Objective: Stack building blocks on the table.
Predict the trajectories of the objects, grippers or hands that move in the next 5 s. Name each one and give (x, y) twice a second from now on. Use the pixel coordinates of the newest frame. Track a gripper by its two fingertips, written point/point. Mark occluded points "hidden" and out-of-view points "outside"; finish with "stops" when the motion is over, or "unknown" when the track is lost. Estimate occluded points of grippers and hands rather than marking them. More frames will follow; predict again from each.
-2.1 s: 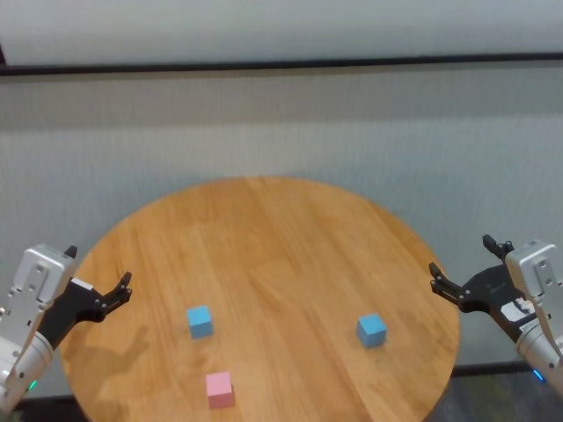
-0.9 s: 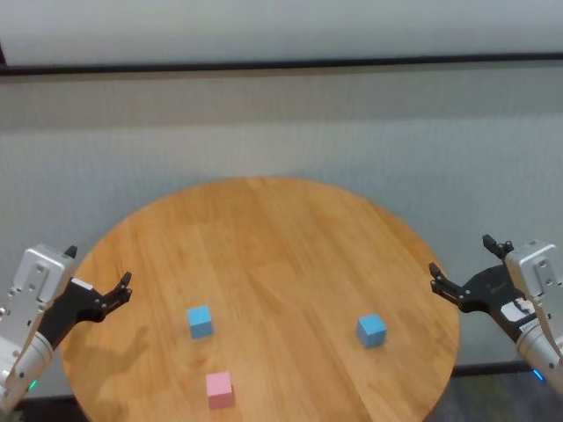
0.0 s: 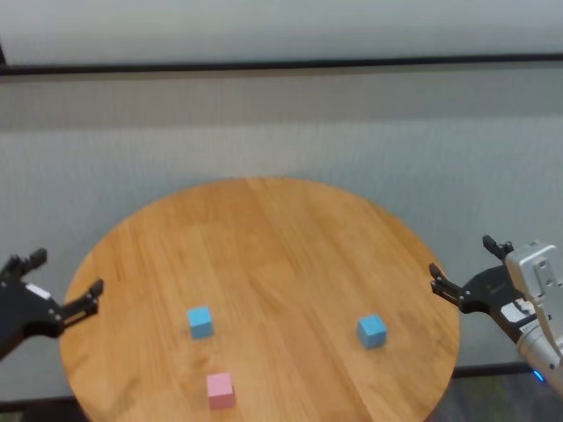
robot's left gripper: (48, 244)/(100, 272) (94, 252)/(141, 286) (152, 264)/(193, 305) (178, 287)/(214, 333) (196, 313)/(227, 361) (208, 336)/(237, 385) (215, 340)/(243, 388) (219, 345)/(248, 390) stops

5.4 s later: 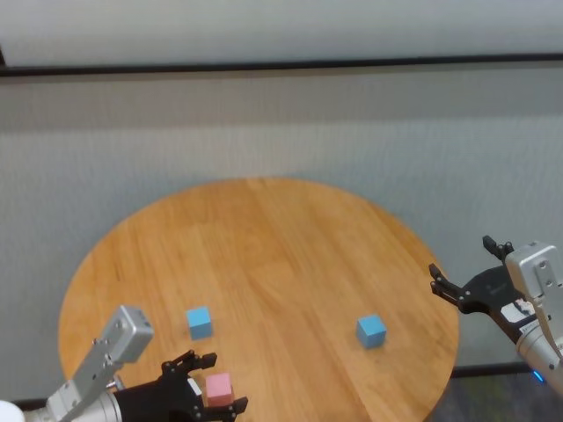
pink cube: (219, 389) (219, 389) (219, 389) (219, 389) (220, 387) (222, 381) (219, 334) (236, 288) (259, 284) (270, 290) (277, 296)
robot's left gripper: (218, 349)/(247, 390) (216, 353)/(245, 393) (215, 356)/(243, 396) (217, 361)/(241, 395) (221, 367)/(236, 390) (221, 365)/(233, 382) (221, 325)/(234, 340) (232, 274)/(247, 288) (256, 266)/(271, 280) (275, 274)/(290, 287) (277, 281)/(292, 293)

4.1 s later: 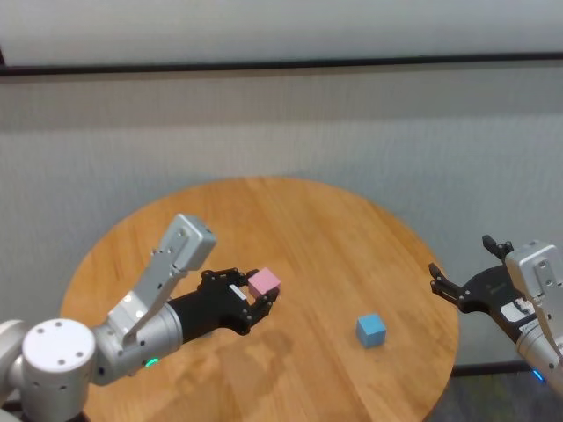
pink cube: (264, 285) (271, 291) (279, 297) (279, 309) (280, 314) stops
robot's left gripper: (260, 267)/(276, 281) (277, 275)/(292, 288) (276, 283)/(291, 295) (274, 294)/(289, 305) (275, 299)/(290, 310) (273, 299)/(290, 313) (265, 290)/(293, 313) (235, 282)/(272, 311) (176, 282)/(217, 312) (134, 278)/(177, 309) (130, 277)/(174, 309)
robot's right gripper: (433, 265)/(482, 241) (433, 265)/(482, 241) (433, 265)/(482, 241) (433, 265)/(482, 241) (433, 265)/(482, 241) (433, 265)/(482, 241) (433, 265)/(482, 241) (433, 265)/(482, 241) (433, 265)/(482, 241) (432, 266)/(480, 241) (416, 275)/(466, 252)

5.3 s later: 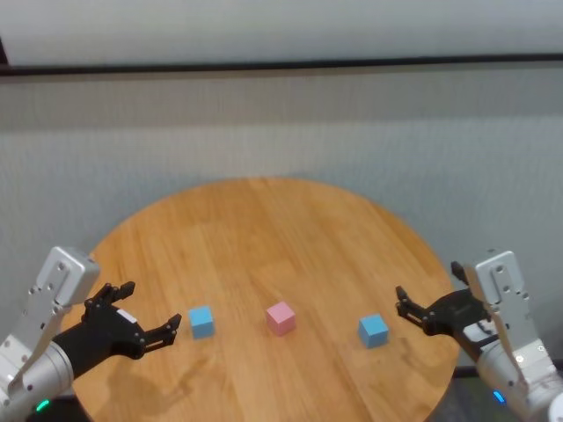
robot's right gripper: (403, 286)/(453, 266) (388, 299)/(438, 287) (376, 309)/(427, 300) (365, 320)/(415, 310) (359, 332)/(408, 321) (352, 338)/(401, 327) (349, 340)/(397, 329) (344, 339)/(392, 327) (339, 337)/(386, 325) (340, 337)/(387, 325) (343, 335)/(384, 325)

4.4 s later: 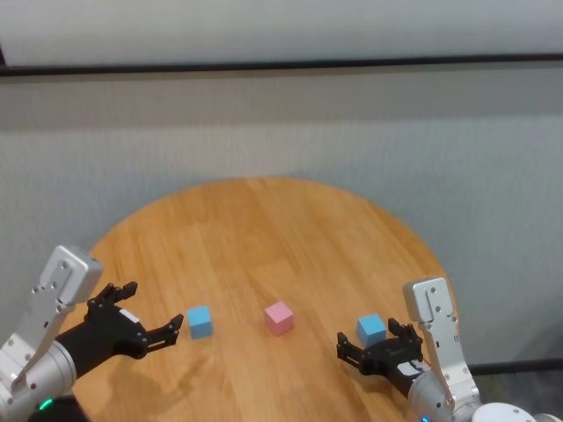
blue cube: (371, 331) (370, 331) (369, 331) (369, 331) (360, 288) (333, 271) (315, 267) (306, 270) (303, 266) (289, 270) (279, 277)
robot's right gripper: (340, 336)/(386, 325) (342, 335)/(385, 325) (350, 332)/(378, 325) (356, 327)/(374, 322) (349, 294)/(366, 289) (325, 266)/(342, 260) (305, 270)/(320, 262) (297, 272)/(312, 263) (293, 269)/(308, 260) (280, 271)/(295, 262) (266, 281)/(280, 271)

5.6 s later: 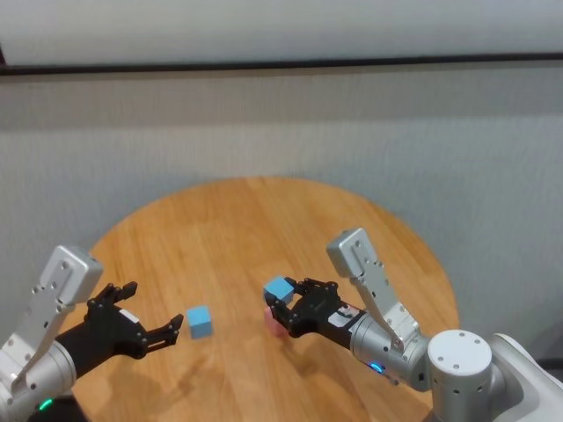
blue cube: (278, 292) (279, 295) (280, 299) (280, 303) stops
robot's left gripper: (135, 279)/(178, 310) (135, 279)/(178, 310) (135, 279)/(178, 310) (135, 279)/(178, 310) (135, 279)/(178, 310) (135, 279)/(178, 310) (135, 279)/(178, 310) (135, 279)/(178, 310) (135, 278)/(178, 309) (137, 265)/(179, 300) (146, 262)/(181, 301)
robot's right gripper: (266, 294)/(281, 284) (271, 299)/(285, 289) (270, 303)/(285, 294) (270, 308)/(284, 298) (268, 307)/(283, 297) (266, 301)/(289, 286) (275, 267)/(312, 246) (311, 232)/(356, 210) (332, 233)/(377, 212) stops

